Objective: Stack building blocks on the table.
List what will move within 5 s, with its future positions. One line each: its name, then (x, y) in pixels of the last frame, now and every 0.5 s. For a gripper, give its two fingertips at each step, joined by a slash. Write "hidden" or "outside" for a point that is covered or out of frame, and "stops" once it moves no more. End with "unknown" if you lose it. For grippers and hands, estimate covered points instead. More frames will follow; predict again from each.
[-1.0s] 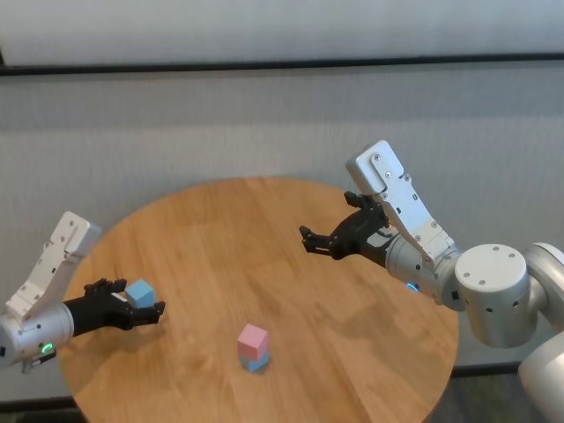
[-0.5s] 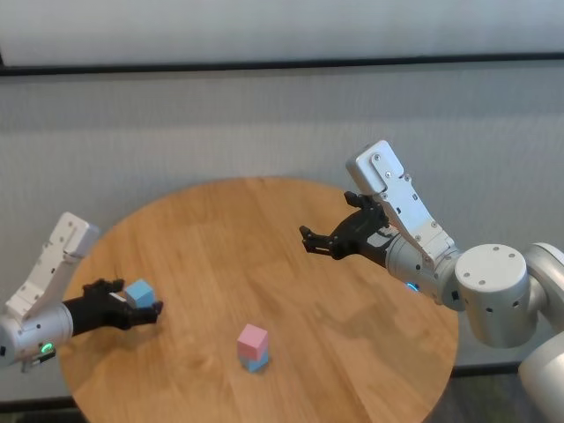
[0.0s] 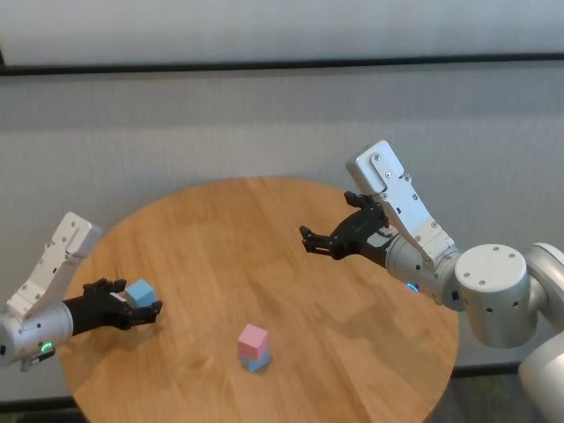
light blue cube: (140, 294) (141, 294) (144, 295) (145, 286) (167, 290) (206, 307) (246, 324) (252, 332) (260, 331) (261, 329) (254, 324)
robot's left gripper: (126, 280)/(158, 300) (131, 283)/(152, 296) (135, 282)/(150, 291) (136, 274)/(150, 284) (173, 282)/(185, 295) (225, 302)/(235, 318) (243, 309)/(253, 325) (251, 314)/(260, 330) (260, 314)/(268, 330) (258, 312)/(267, 327) (251, 310)/(260, 325)

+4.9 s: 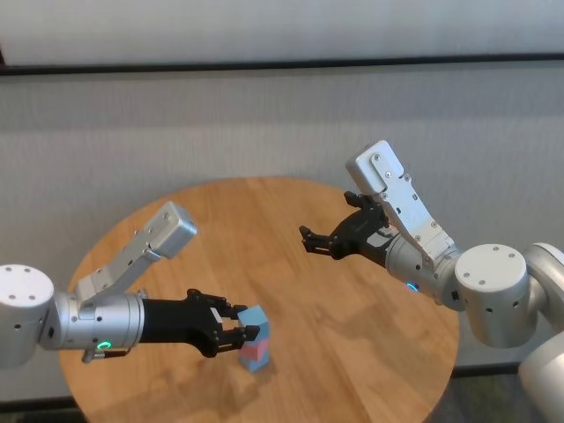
robot's left gripper: (252, 309)/(261, 325) (250, 312)/(259, 328) (249, 312)/(258, 327) (246, 312)/(255, 327) (246, 313)/(255, 328) (246, 312)/(255, 327) (247, 311)/(255, 326) (245, 307)/(258, 329) (241, 299)/(261, 333) (232, 281)/(257, 318) (206, 231)/(238, 261)

